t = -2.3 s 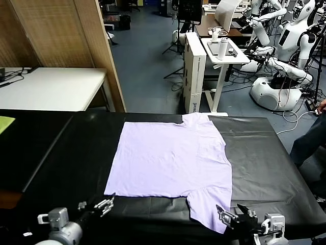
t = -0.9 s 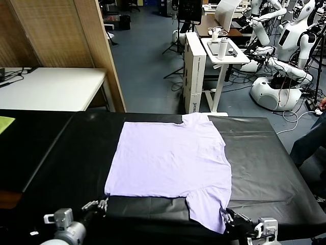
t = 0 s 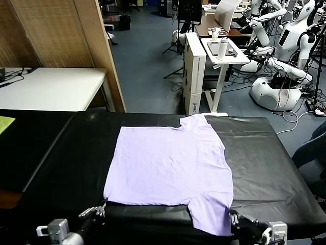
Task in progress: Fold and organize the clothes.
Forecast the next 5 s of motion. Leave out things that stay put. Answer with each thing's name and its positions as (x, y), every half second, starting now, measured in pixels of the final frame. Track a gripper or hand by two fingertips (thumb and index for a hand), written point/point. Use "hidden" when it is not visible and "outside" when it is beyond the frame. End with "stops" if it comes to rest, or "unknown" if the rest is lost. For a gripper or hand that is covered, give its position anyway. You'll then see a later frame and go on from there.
lavender T-shirt: (175, 170) (174, 163) (174, 156) (173, 151) (173, 151) (173, 151) (173, 151) (173, 153) (171, 164) (170, 170) (169, 171)
robot's left gripper: (108, 194)/(110, 194) (111, 171)/(113, 170) (115, 160)/(117, 160) (116, 158)/(118, 158) (110, 157)/(121, 157) (104, 165)/(123, 164) (104, 168)/(123, 167) (112, 173)/(114, 173) (106, 185)/(108, 185) (99, 194)/(108, 195) (86, 181)/(109, 183)
robot's right gripper: (226, 187)/(224, 187) (227, 165)/(226, 165) (225, 155)/(223, 155) (221, 157)/(219, 157) (232, 157)/(213, 160) (234, 173)/(215, 176) (229, 176)/(217, 178) (229, 181)/(227, 181) (230, 194)/(228, 194) (240, 200)/(221, 205) (240, 171)/(219, 175)

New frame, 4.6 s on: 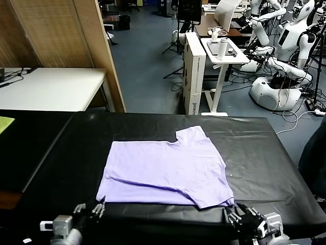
human hand: outside outside outside (316, 107)/(318, 112) (312, 109)/(315, 113) (312, 111)/(314, 114) (312, 113)/(314, 116) outside outside outside outside
robot's left gripper: (93, 196)/(109, 196) (88, 175)/(110, 175) (106, 145)/(124, 143) (113, 136)/(129, 134) (109, 140)/(125, 138) (108, 142)/(124, 140) (110, 144)/(123, 142) (116, 142)/(120, 142) (115, 139)/(118, 138) (112, 141)/(115, 140) (107, 144)/(111, 144)
robot's right gripper: (241, 200)/(219, 205) (240, 162)/(220, 166) (232, 137)/(215, 139) (223, 131)/(207, 133) (216, 130)/(200, 132) (211, 132)/(200, 133) (207, 134)/(204, 134) (206, 131)/(204, 131) (207, 126)/(205, 127) (214, 131)/(212, 132) (220, 139)/(218, 139)

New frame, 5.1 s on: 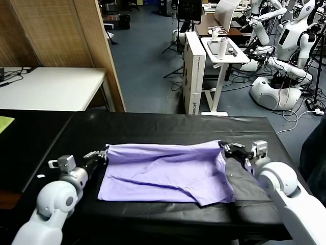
lavender T-shirt: (167, 173) (168, 180) (168, 181) (169, 182) (169, 182) (169, 182) (169, 182) (170, 180) stops
human hand: outside outside outside outside outside outside (317, 92)/(318, 99) outside outside outside (323, 130)/(324, 135)
robot's left gripper: (108, 145)/(111, 145) (107, 157)/(111, 157) (106, 172)/(110, 172) (95, 173)/(111, 171) (95, 161)/(114, 159) (101, 165)/(119, 162) (105, 167)/(117, 165) (112, 163)/(114, 163) (101, 161)/(116, 159) (99, 166)/(114, 162) (100, 172)/(114, 167)
robot's right gripper: (221, 142)/(219, 143) (221, 166)/(219, 166) (221, 172)/(220, 172) (229, 163)/(213, 168) (229, 155)/(212, 158) (228, 154)/(211, 154) (222, 156)/(215, 156) (222, 153)/(220, 153) (231, 150)/(214, 150) (242, 149)/(224, 150) (244, 150)/(226, 150)

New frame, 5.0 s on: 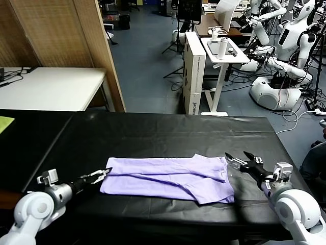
lavender T-shirt: (170, 179) (170, 179) (171, 179) (165, 178) (140, 175) (134, 174) (147, 175) (151, 175) stops
human hand: (323, 130)/(324, 135) outside outside (321, 128)/(324, 135) (318, 121)/(320, 125) outside outside outside outside outside outside
robot's left gripper: (100, 172)/(114, 167) (107, 175)/(120, 170) (111, 175)/(124, 171) (115, 172)/(117, 171) (86, 165)/(88, 165) (88, 160)/(91, 160) (143, 165)/(145, 165) (167, 160)/(169, 160) (170, 162)/(172, 162) (170, 164)/(180, 163) (136, 154)/(154, 153)
robot's right gripper: (244, 150)/(226, 150) (245, 149)/(226, 150) (244, 150)/(225, 151) (242, 151)/(224, 151) (241, 151)/(223, 151) (242, 153)/(223, 153) (250, 159)/(230, 159) (250, 165)/(231, 164) (248, 164)/(229, 164) (241, 164)/(222, 166) (207, 164)/(190, 170)

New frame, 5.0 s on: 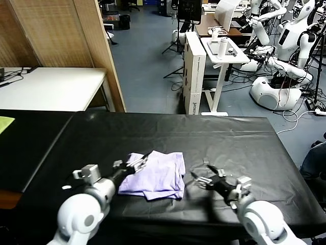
lavender T-shirt: (153, 175) (153, 175) (154, 175) (155, 176) (156, 177) (156, 177) (156, 177) (151, 174) (121, 169) (94, 164) (106, 161)
robot's left gripper: (136, 154)/(154, 153) (122, 164)/(141, 162) (120, 165)/(139, 163) (119, 165)/(138, 164) (117, 160)/(134, 158) (120, 170)/(135, 166) (124, 171)/(139, 166) (130, 169)/(132, 168) (104, 156)/(106, 156) (67, 141)/(69, 141) (108, 151)/(110, 151)
robot's right gripper: (207, 164)/(190, 170) (185, 174)/(169, 181) (177, 180)/(175, 181) (183, 185)/(179, 187) (199, 170)/(181, 177) (206, 163)/(187, 169) (207, 162)/(188, 168) (207, 162)/(189, 168) (209, 161)/(190, 166) (208, 163)/(190, 167) (209, 165)/(191, 169)

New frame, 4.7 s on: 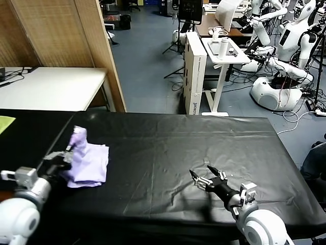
lavender T-shirt: (86, 162) (120, 161) (137, 161) (113, 157) (96, 156) (126, 166) (130, 168) (137, 168) (154, 167) (174, 161) (174, 161)
robot's left gripper: (70, 141)/(73, 142) (132, 152)/(134, 152) (151, 147)/(154, 147) (104, 142)/(107, 142) (90, 136)/(93, 136) (150, 158)/(155, 159) (130, 147)/(150, 149) (120, 147)/(140, 149) (112, 146)/(132, 147) (109, 149)/(129, 149) (108, 148)/(128, 150)
robot's right gripper: (208, 164)/(190, 168) (209, 167)/(191, 171) (215, 169)/(196, 173) (215, 172)/(196, 175) (212, 173)/(194, 176) (208, 170)/(190, 173) (187, 168)/(171, 169) (166, 172)/(152, 172) (177, 169)/(175, 169) (203, 155)/(199, 156) (222, 148)/(203, 156)

